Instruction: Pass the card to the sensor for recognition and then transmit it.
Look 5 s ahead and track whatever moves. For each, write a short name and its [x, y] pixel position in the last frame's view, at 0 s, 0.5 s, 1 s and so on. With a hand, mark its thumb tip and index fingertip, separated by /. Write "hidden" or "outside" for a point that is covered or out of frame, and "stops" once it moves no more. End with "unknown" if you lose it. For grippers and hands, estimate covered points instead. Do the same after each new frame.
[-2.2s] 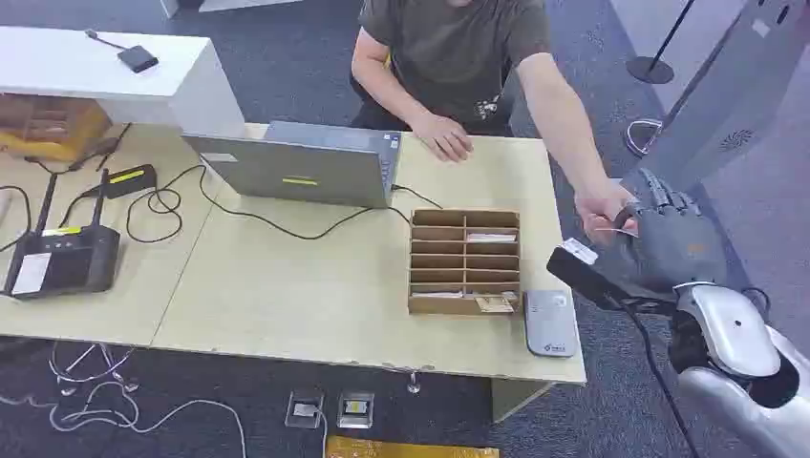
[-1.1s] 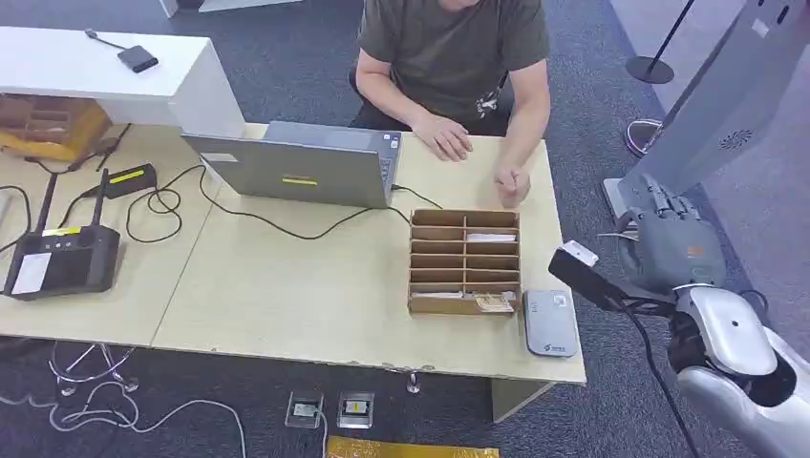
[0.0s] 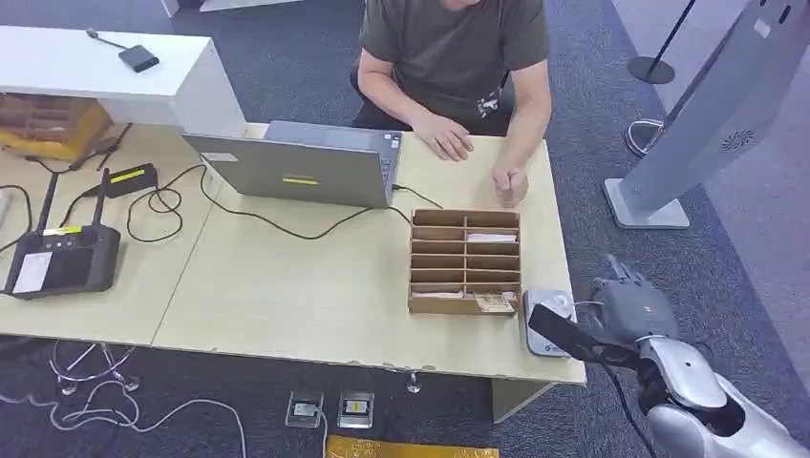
gold patterned card: [592, 304] [590, 309] [577, 315] [570, 319] [566, 322] [566, 327] [565, 328] [564, 332] [563, 333] [578, 299] [611, 232]
robot hand: [595, 310]/[592, 300] [594, 315]/[592, 305] [581, 321]/[578, 310] [574, 325]/[570, 314] [570, 327]/[566, 317] [570, 332]/[567, 320] [569, 333]/[565, 322] [566, 336]/[560, 323] [564, 337]/[559, 323] [583, 305]/[578, 292] [616, 240]/[614, 226]

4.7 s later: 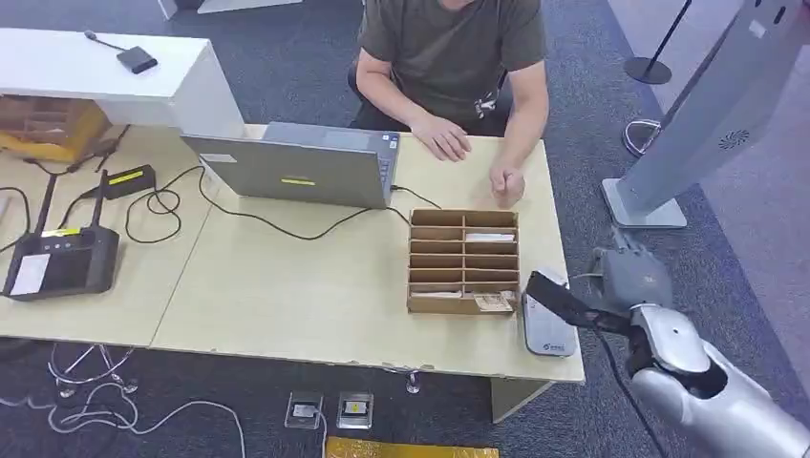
gold patterned card: [589, 277] [626, 201] [608, 196] [584, 211] [549, 203] [511, 189] [473, 175] [460, 172] [453, 171] stops
robot hand: [595, 283]/[591, 272] [630, 212]/[629, 195] [612, 208]/[608, 189] [589, 221]/[579, 205] [587, 227]/[578, 203] [589, 230]/[583, 196] [592, 233]/[589, 189] [572, 266]/[573, 205] [547, 306]/[552, 228] [527, 324]/[536, 245] [509, 337]/[520, 260]
human hand on the right: [494, 181]/[500, 195] [498, 176]/[500, 190] [586, 172]/[570, 199] [598, 185]/[571, 209] [564, 183]/[543, 202] [525, 176]/[514, 191] [485, 168]/[484, 179] [470, 166]/[473, 177] [460, 165]/[467, 177] [456, 162]/[463, 175] [454, 160]/[459, 171]

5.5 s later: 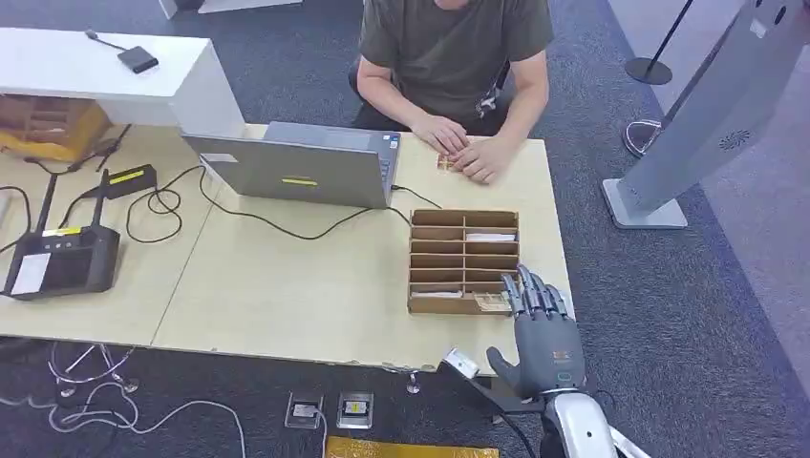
robot's right hand: [528, 298] [521, 298] [512, 299] [510, 304] [510, 307] [510, 308] [515, 301] stops

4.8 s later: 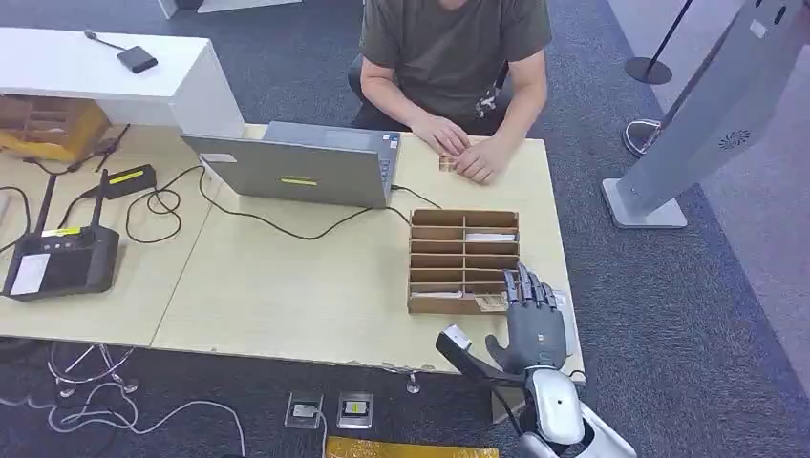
beige printed card: [494, 304] [494, 304] [494, 304] [494, 304] [494, 304] [492, 303] [490, 302] [490, 297] [492, 286] [512, 237] [536, 176]
robot hand: [490, 337]/[508, 273] [489, 336]/[506, 272] [484, 332]/[500, 267] [481, 330]/[497, 265] [479, 330]/[495, 266] [481, 323]/[492, 275] [485, 315]/[489, 287] [489, 305]/[490, 288] [495, 292]/[497, 275] [514, 245]/[514, 228] [535, 188]/[530, 173]

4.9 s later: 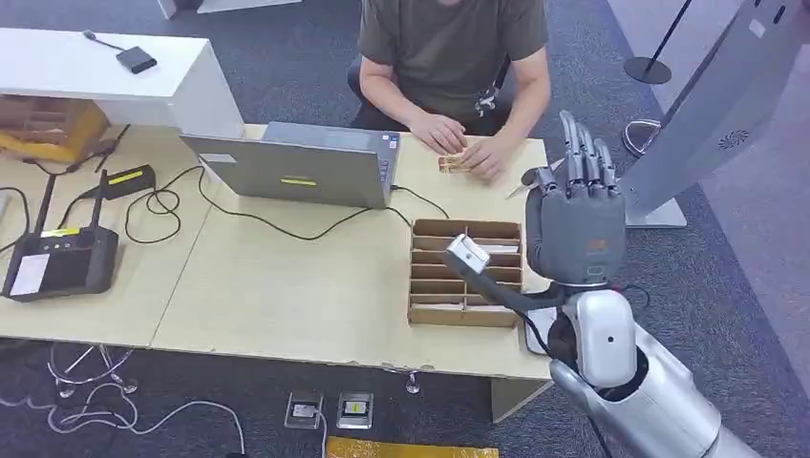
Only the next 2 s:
robot hand: [534, 190]/[530, 175] [537, 182]/[530, 166] [530, 186]/[523, 165] [523, 189]/[517, 164] [519, 191]/[513, 163]
human hand on the right: [458, 158]/[462, 167] [489, 121]/[509, 146] [498, 140]/[510, 165] [507, 159]/[512, 184] [513, 171]/[513, 196]

